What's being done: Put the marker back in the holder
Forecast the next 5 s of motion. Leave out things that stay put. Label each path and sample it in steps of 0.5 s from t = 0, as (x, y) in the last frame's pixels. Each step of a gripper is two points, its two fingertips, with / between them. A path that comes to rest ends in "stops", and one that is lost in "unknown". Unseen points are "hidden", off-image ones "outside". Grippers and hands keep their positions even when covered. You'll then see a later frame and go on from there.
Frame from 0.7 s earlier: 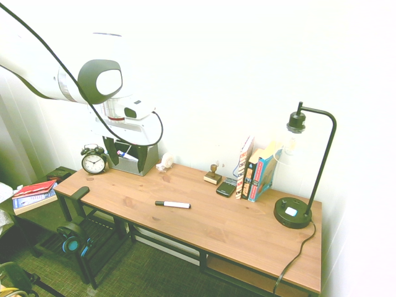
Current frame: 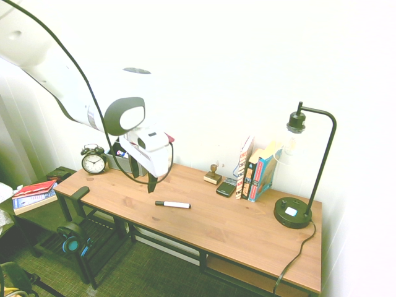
white marker with black cap: (173, 205) (173, 205) (173, 205) (173, 205) (173, 205) (173, 205) (146, 176) (123, 152) hidden hidden hidden
gripper: (151, 189)/(137, 175) (153, 210)/(145, 195) (161, 207)/(156, 191) (158, 204)/(153, 189) (159, 204)/(155, 193) (159, 205)/(158, 199) (153, 192)/(153, 191) (90, 151)/(90, 149) (76, 138)/(76, 136) (87, 141)/(88, 140) (95, 143)/(95, 142)

